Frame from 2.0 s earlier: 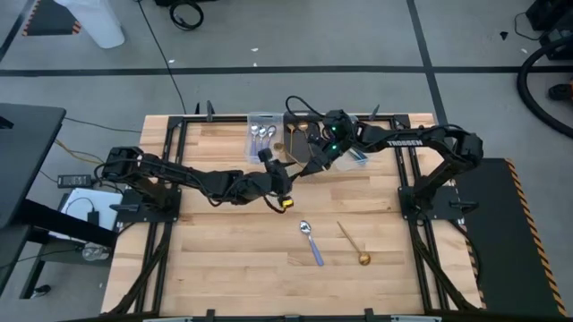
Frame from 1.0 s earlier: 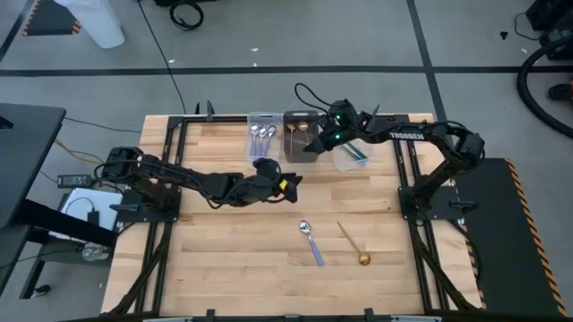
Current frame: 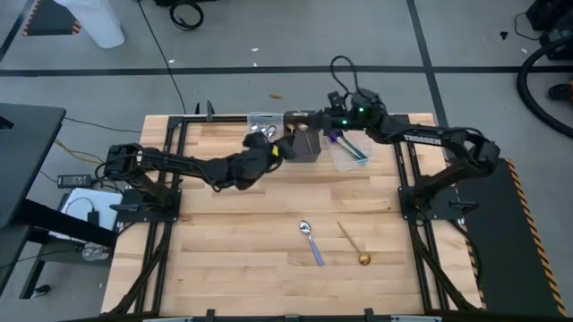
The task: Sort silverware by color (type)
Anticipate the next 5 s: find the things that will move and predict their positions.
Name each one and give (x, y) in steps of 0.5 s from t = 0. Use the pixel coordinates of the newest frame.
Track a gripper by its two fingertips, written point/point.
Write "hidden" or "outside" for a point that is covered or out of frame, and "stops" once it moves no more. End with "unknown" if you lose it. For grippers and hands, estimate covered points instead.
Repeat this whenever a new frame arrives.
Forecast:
gold spoon: (290, 106) (291, 104) (293, 103) (290, 109) (290, 111) (293, 117) (297, 127) (298, 132) (298, 137) (295, 135) (289, 125)
robot's left gripper: (289, 136)/(294, 135) (296, 112)/(300, 113) (298, 108)/(300, 111) (298, 108)/(300, 111) (299, 110)/(300, 110) (302, 114)/(302, 114) (308, 125)/(308, 125) (308, 133)/(308, 133) (305, 140)/(305, 140) (299, 134)/(300, 134) (293, 123)/(293, 123)
robot's right gripper: (298, 120)/(298, 120) (307, 111)/(307, 110) (304, 119)/(304, 118) (301, 125)/(301, 125) (300, 125)/(300, 125) (300, 130)/(300, 128) (302, 141)/(301, 136) (306, 148)/(307, 143) (306, 147)/(308, 142) (315, 158)/(319, 152) (316, 155)/(321, 149)

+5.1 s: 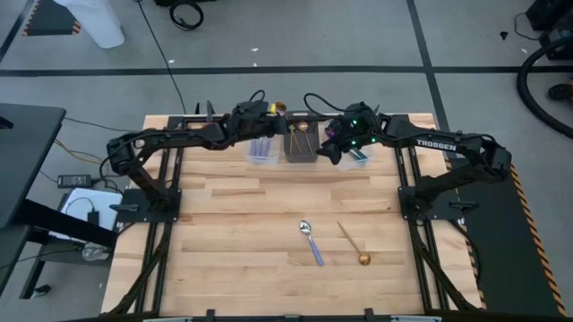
gold spoon: (287, 123) (291, 126) (295, 129) (298, 132) (297, 136) (298, 139) stops
robot's left gripper: (292, 122)/(293, 122) (298, 122)/(299, 122) (302, 125)/(303, 125) (296, 130)/(297, 130) (296, 140)/(297, 140) (294, 140)/(297, 141) (298, 132)/(303, 134) (295, 137)/(300, 139) (304, 177)/(308, 180) (304, 209)/(310, 212) (308, 216)/(314, 218)
robot's right gripper: (316, 153)/(321, 147) (318, 157)/(323, 151) (317, 163)/(321, 157) (317, 165)/(322, 159) (317, 165)/(322, 159) (318, 165)/(322, 159) (320, 165)/(325, 159) (329, 157)/(333, 151) (335, 154)/(340, 147) (338, 158)/(342, 151) (335, 167)/(338, 161)

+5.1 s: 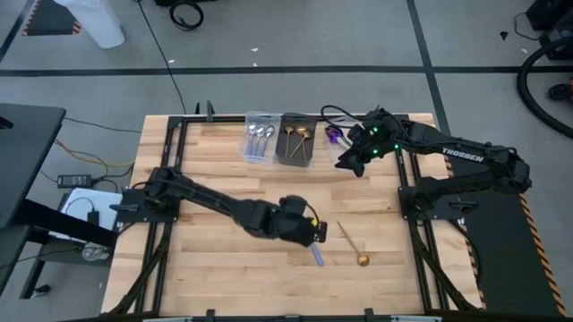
silver spoon with blue handle: (312, 242) hidden hidden (312, 242) (314, 241) (311, 241) (311, 241) (311, 241) (304, 240) (295, 240) (291, 240)
robot's left gripper: (313, 223)/(319, 224) (326, 237)/(332, 236) (323, 233)/(329, 231) (305, 240)/(312, 238) (307, 232)/(314, 230) (301, 230)/(308, 230) (301, 228)/(308, 228) (311, 235)/(317, 234) (293, 235)/(299, 235) (288, 233)/(294, 235) (292, 236)/(292, 236)
robot's right gripper: (335, 167)/(338, 161) (341, 183)/(343, 176) (346, 195)/(346, 187) (347, 196)/(346, 187) (345, 194)/(345, 184) stops

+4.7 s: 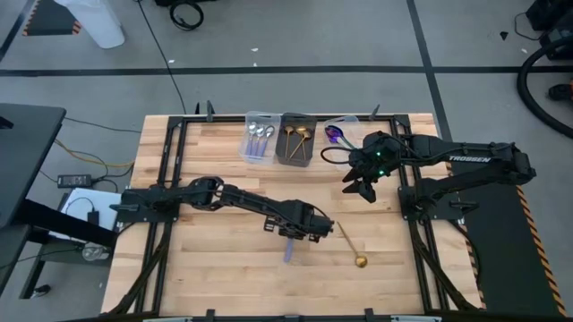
silver spoon with blue handle: (291, 240) (291, 240) (290, 236) (280, 214) (270, 175) (266, 144) (263, 132) (260, 137) (257, 139) stops
robot's left gripper: (289, 234)/(293, 235) (293, 233)/(294, 234) (293, 229)/(293, 229) (282, 209)/(283, 209) (275, 170)/(276, 170) (265, 133)/(265, 133) (260, 114)/(261, 114) (262, 125)/(262, 125) (259, 135)/(259, 135) stops
robot's right gripper: (343, 192)/(343, 183) (343, 191)/(343, 182) (342, 191)/(343, 182) (342, 189)/(344, 180) (348, 187)/(351, 179) (341, 179)/(343, 170) (342, 173)/(345, 164) (342, 164)/(347, 157) stops

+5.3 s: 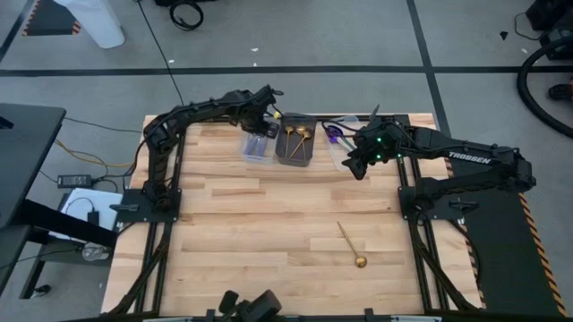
robot's left gripper: (258, 133)/(263, 135) (275, 130)/(280, 133) (291, 153)/(295, 157) (307, 183)/(310, 188) (313, 216)/(314, 222) (302, 254)/(303, 262) (293, 273)/(295, 281) (293, 276)/(294, 284) (291, 275)/(293, 283) (290, 274)/(291, 282) (284, 263)/(286, 271)
robot's right gripper: (342, 163)/(348, 156) (342, 164)/(347, 156) (345, 178)/(348, 170) (351, 183)/(352, 176) (354, 196)/(356, 190) (355, 217)/(359, 209) (354, 240)/(360, 232) (354, 253)/(361, 245) (353, 254)/(361, 246) (355, 252)/(359, 247) (357, 253)/(357, 253)

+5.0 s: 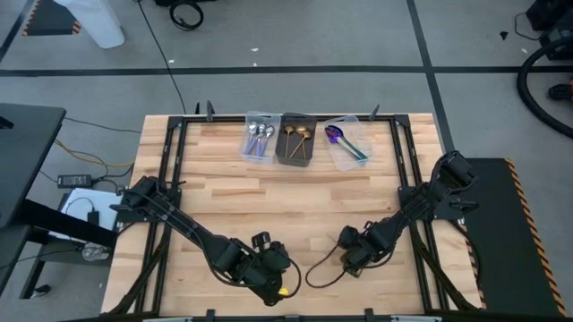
gold spoon: (355, 248) hidden (344, 251) (348, 252) (352, 249) (346, 248) (336, 241) (332, 238) (332, 236) hidden hidden
robot's left gripper: (284, 263)/(286, 271) (288, 248)/(290, 256) (286, 244)/(289, 255) (304, 246)/(305, 258) (316, 235)/(316, 247) (328, 225)/(326, 237) (328, 226)/(326, 238) (328, 226)/(326, 235) (327, 233)/(326, 234) (325, 232)/(325, 234) (327, 213)/(328, 214)
robot's right gripper: (357, 253)/(357, 253) (348, 262)/(348, 262) (346, 258)/(346, 257) (356, 255)/(356, 255) (360, 252)/(360, 252) (350, 254)/(351, 253) (339, 241)/(339, 241) (332, 242)/(332, 242) (331, 240)/(331, 239) (323, 221)/(324, 219) (336, 178)/(338, 176)

